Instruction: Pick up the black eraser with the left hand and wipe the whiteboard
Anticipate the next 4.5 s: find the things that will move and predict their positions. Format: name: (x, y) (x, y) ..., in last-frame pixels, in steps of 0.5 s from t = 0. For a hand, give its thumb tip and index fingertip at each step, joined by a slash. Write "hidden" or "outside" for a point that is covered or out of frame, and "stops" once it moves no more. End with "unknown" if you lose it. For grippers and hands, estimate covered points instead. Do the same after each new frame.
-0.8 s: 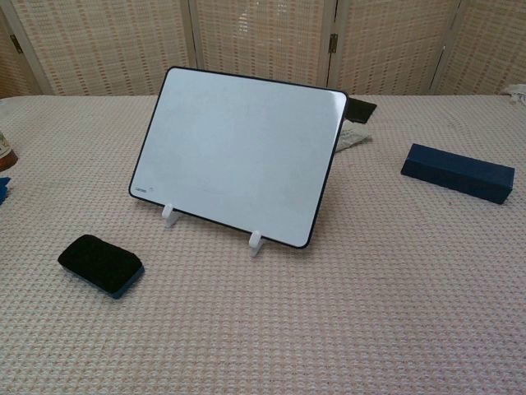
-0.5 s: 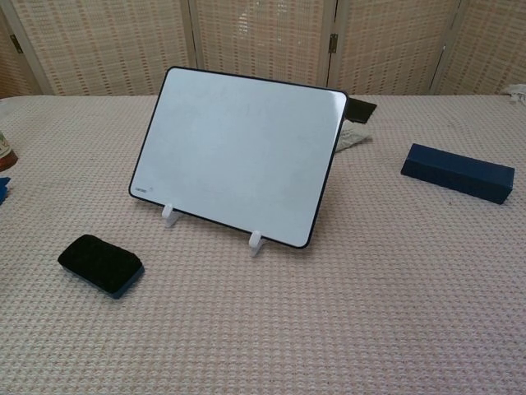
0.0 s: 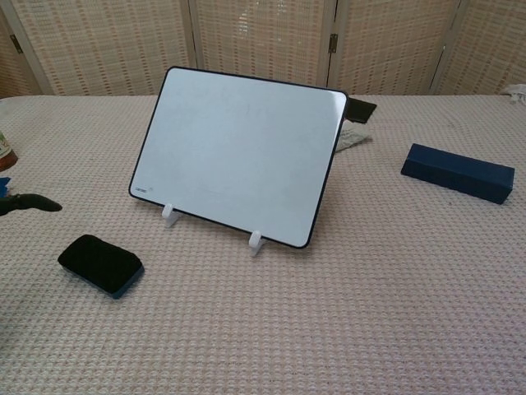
black eraser with blue base: (101, 266) (101, 266) (101, 266) (96, 264) (121, 215) (173, 171) (209, 162) (217, 166) (222, 165) (222, 165)
left robot hand: (0, 278)/(61, 208) (39, 284)/(101, 223) (63, 291)/(121, 239) (73, 287)/(116, 246) (112, 236)/(134, 196) (169, 192)/(181, 151) (205, 182)/(215, 143) (214, 187)/(227, 146) (215, 191)/(234, 134) (210, 195)/(231, 127)

